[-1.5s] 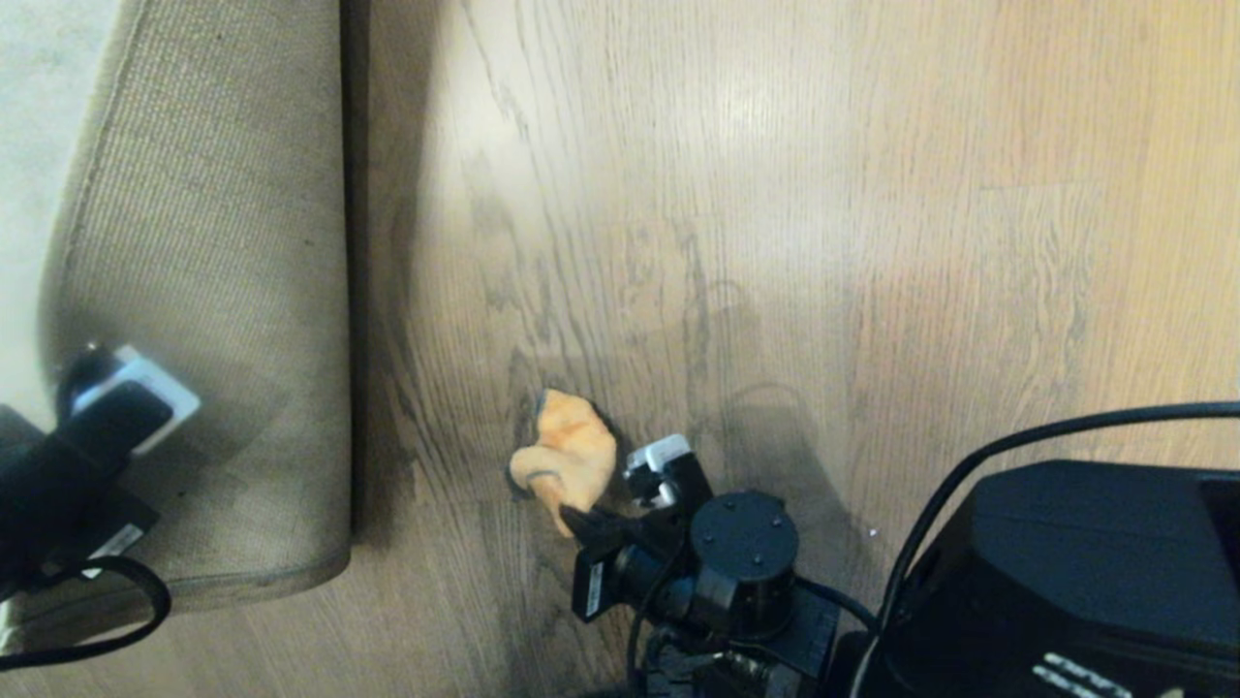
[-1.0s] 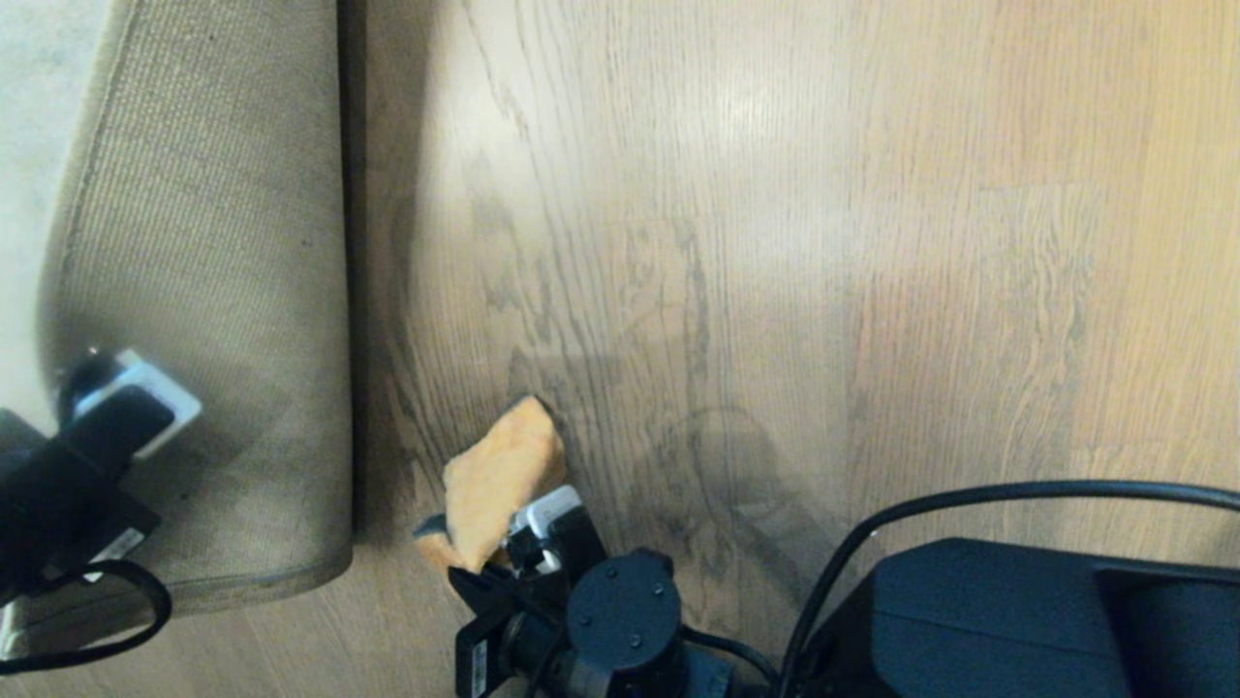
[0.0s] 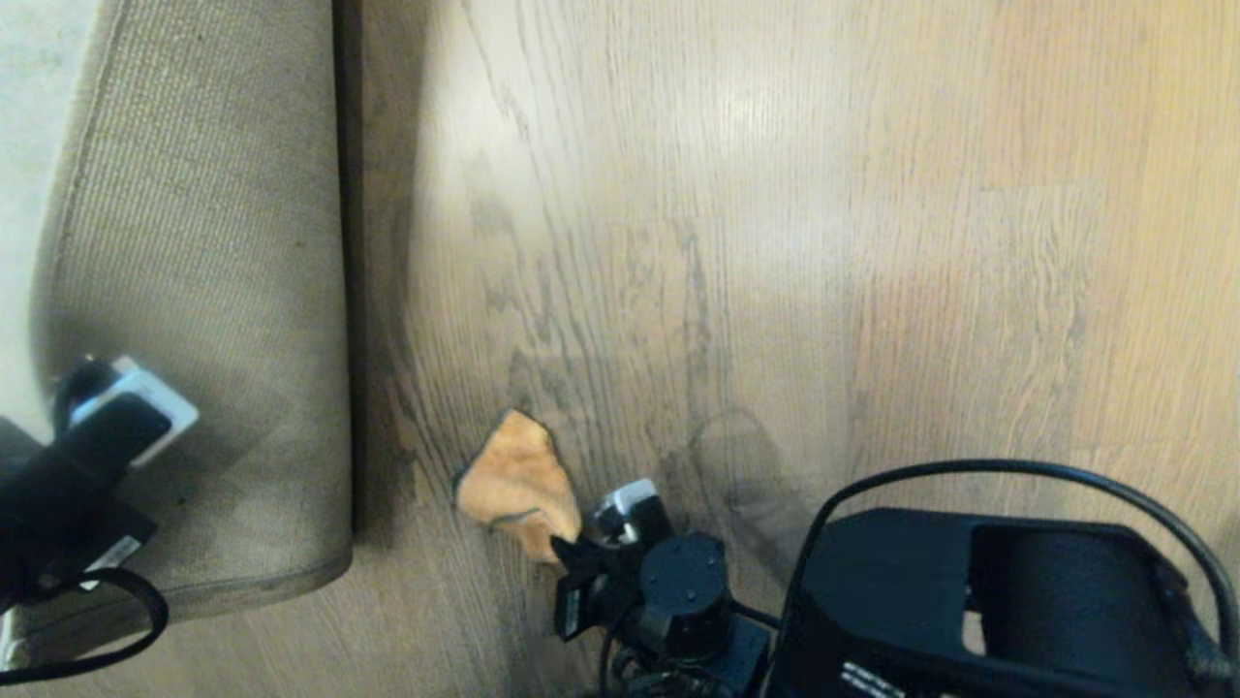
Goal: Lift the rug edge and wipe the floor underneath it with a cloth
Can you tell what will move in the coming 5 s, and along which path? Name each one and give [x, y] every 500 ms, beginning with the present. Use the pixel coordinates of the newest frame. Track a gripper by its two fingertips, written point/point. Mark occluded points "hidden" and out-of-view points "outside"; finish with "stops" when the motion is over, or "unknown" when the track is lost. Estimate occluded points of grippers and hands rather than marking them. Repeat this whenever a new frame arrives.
orange cloth: [517, 483] [542, 472] [566, 461] [460, 518] [492, 500] [529, 479] [565, 456] [597, 429] [629, 401] [616, 406] [597, 415]
robot's right gripper: [559, 532]/[561, 531] [659, 460]/[661, 460] [548, 525]/[551, 524] [418, 590]/[421, 588] [433, 588]/[436, 586] [526, 511]/[528, 510] [645, 435]/[647, 434] [730, 386]/[732, 386] [685, 400]/[686, 399] [569, 482]/[572, 481] [597, 457]/[600, 456]

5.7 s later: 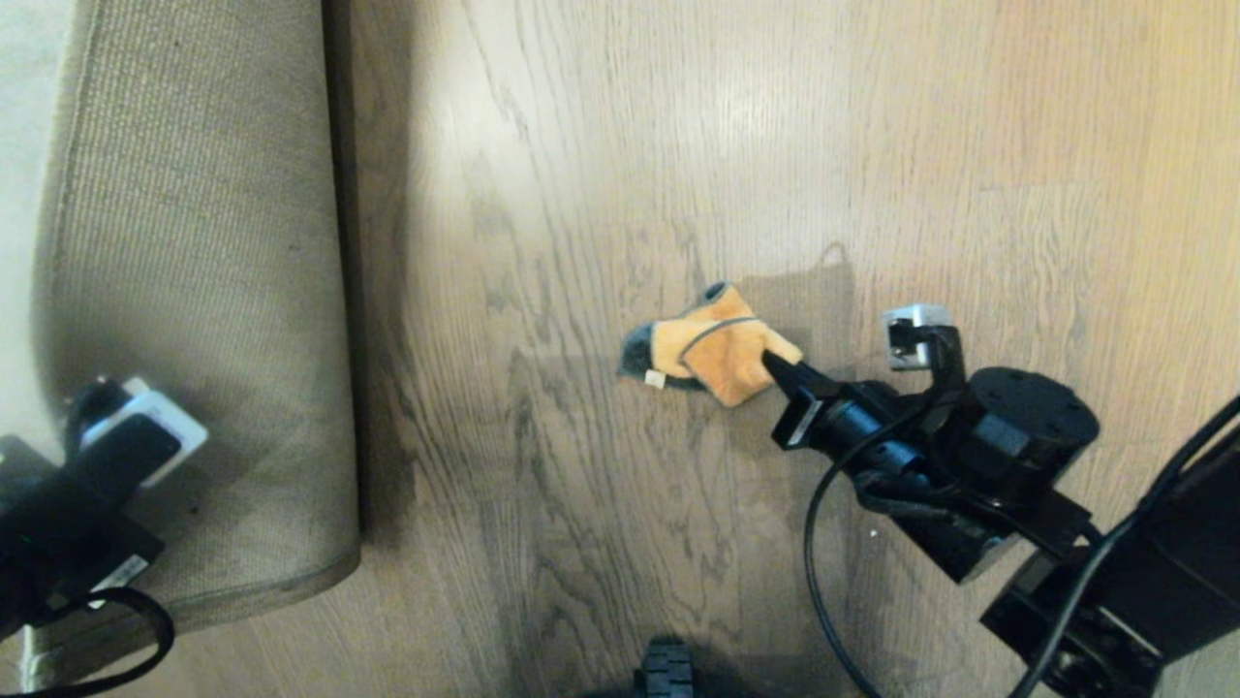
orange cloth: [713, 347] [848, 347] [983, 347] [1099, 357] [1132, 466] [1146, 540] [1155, 594] [1151, 602] stops
robot's left gripper: [149, 508]/[158, 515] [154, 508]/[163, 515] [159, 511]/[167, 517] [166, 513]/[175, 520] [167, 516]/[175, 522] [168, 516]/[176, 523] [169, 516]/[177, 522] [169, 515]/[177, 522] [165, 503]/[175, 509] [168, 511]/[178, 516] [228, 542]/[237, 547]
robot's right gripper: [778, 352]/[780, 352] [911, 335]/[914, 335] [1056, 371]/[1059, 370] [1217, 391]/[1221, 391] outside outside outside stops

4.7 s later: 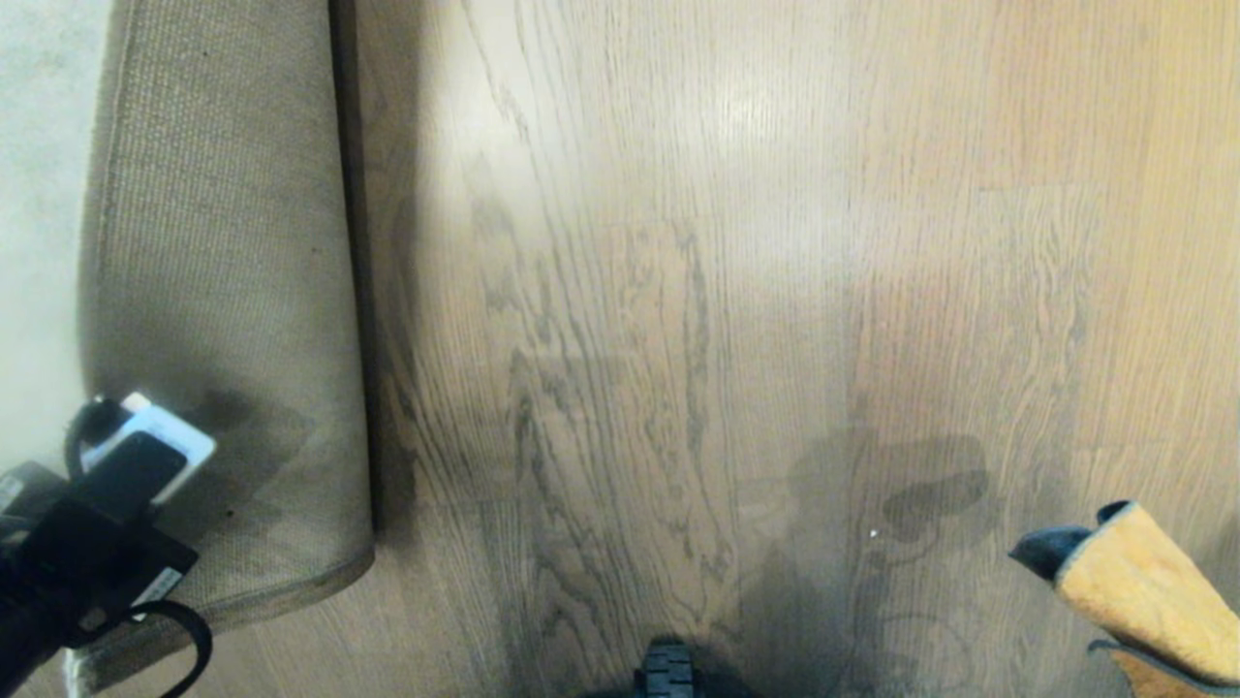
light grey rug: [182, 314] [186, 315] [191, 316] [194, 314] [224, 290] [243, 277] [258, 269] [260, 268] [265, 268] [287, 272] [294, 273]
robot's left gripper: [185, 520]/[194, 525] [240, 544]/[249, 549] [248, 543]/[256, 549] [240, 573]/[256, 584] [227, 535]/[299, 579] [243, 519]/[341, 569] [243, 474]/[362, 516] [239, 439]/[369, 480] [226, 433]/[363, 473] [214, 419]/[356, 459] [239, 521]/[365, 562]

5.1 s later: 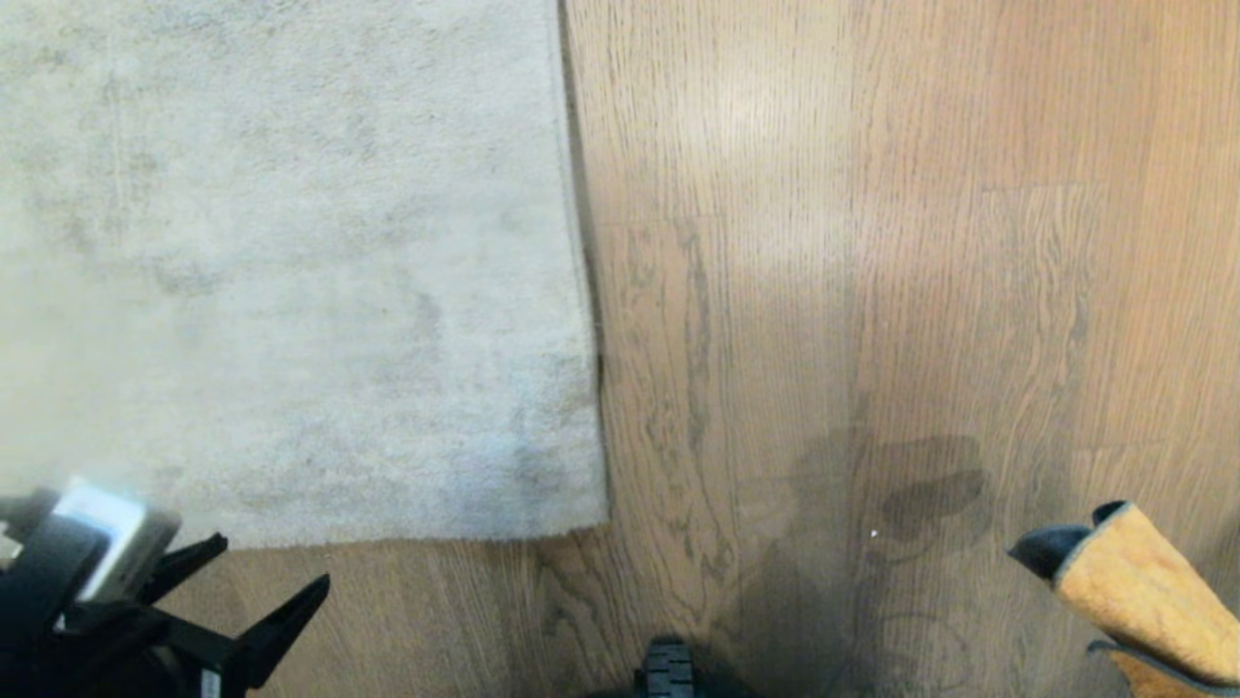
robot's left gripper: [259, 560]/[358, 595] [328, 640]/[331, 641] [411, 617]/[414, 618] [505, 542]/[507, 544] [542, 549]/[544, 550] [542, 540]/[544, 541] [539, 528]/[540, 530] [533, 500]/[535, 501] [477, 462]/[479, 463] [365, 541]/[367, 543] [258, 651]/[260, 653]

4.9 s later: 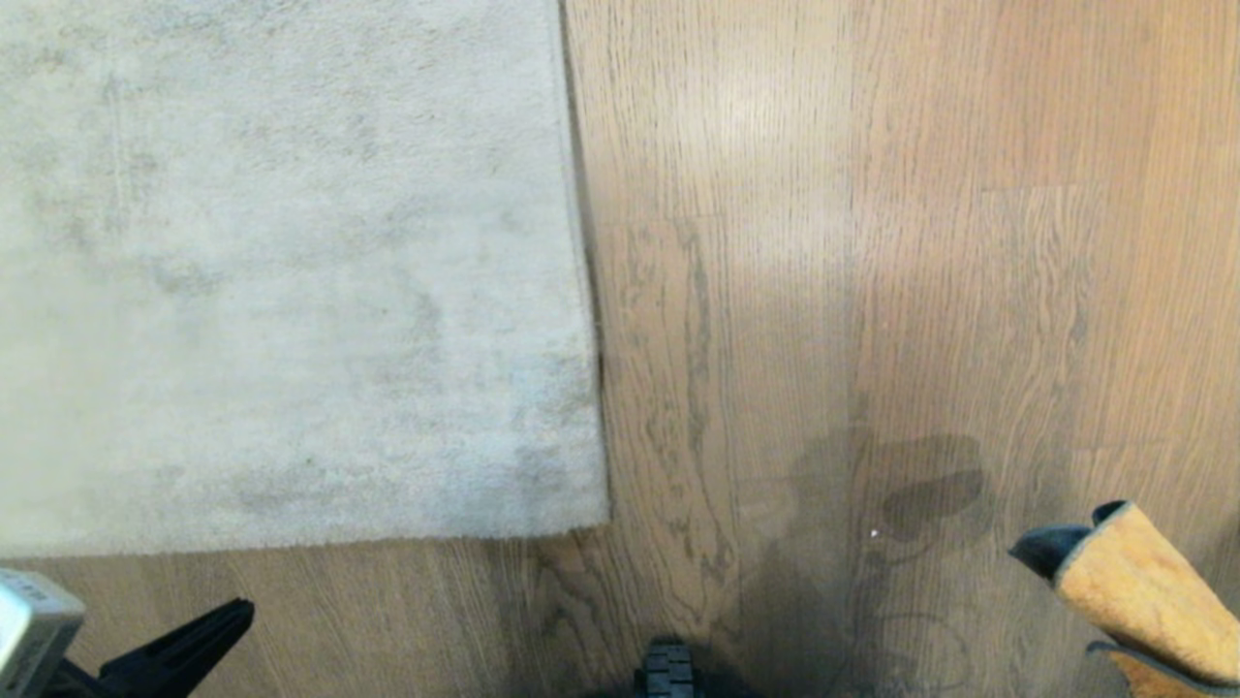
robot's left gripper: [284, 626]/[287, 627] outside outside outside outside outside outside stops

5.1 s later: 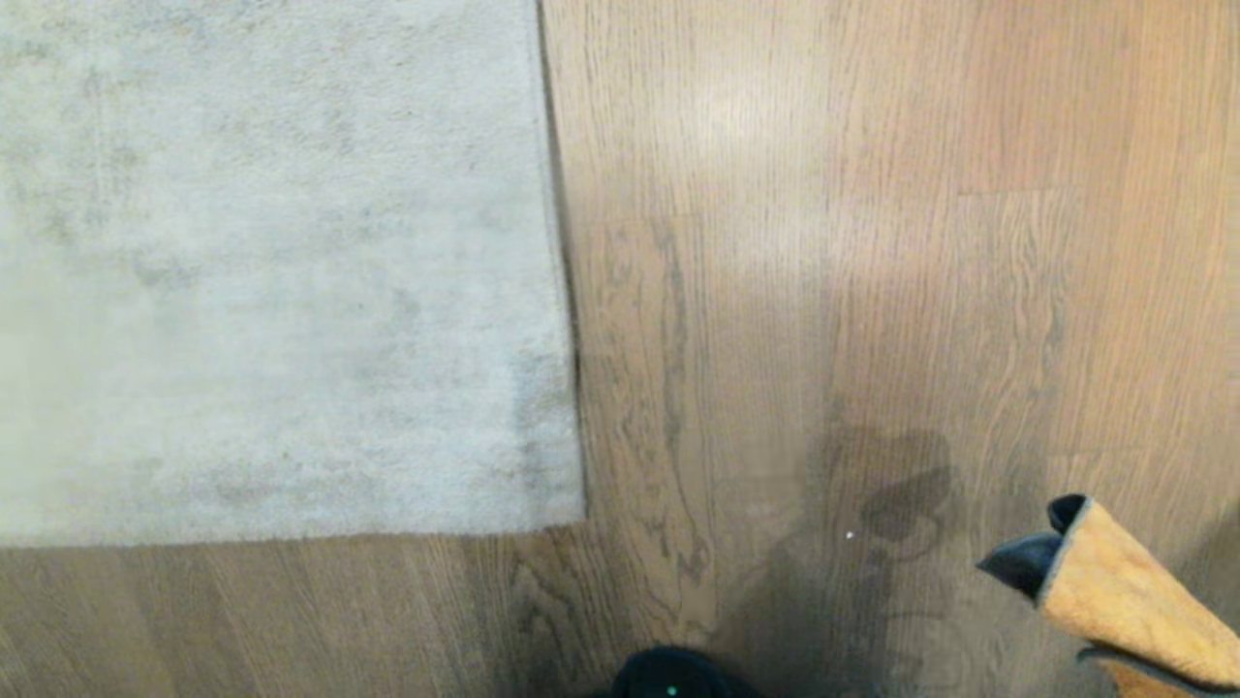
orange cloth: [1126, 605] [1143, 605] [1150, 603] [1143, 603] [1147, 601] [1147, 601] [1146, 567] [1140, 515] [1123, 510] [1099, 422] [1071, 311]
light grey rug: [281, 271] [241, 271] stops
robot's right gripper: outside outside outside outside outside outside outside outside outside [1196, 519]/[1200, 519] [1170, 344]/[1174, 343]

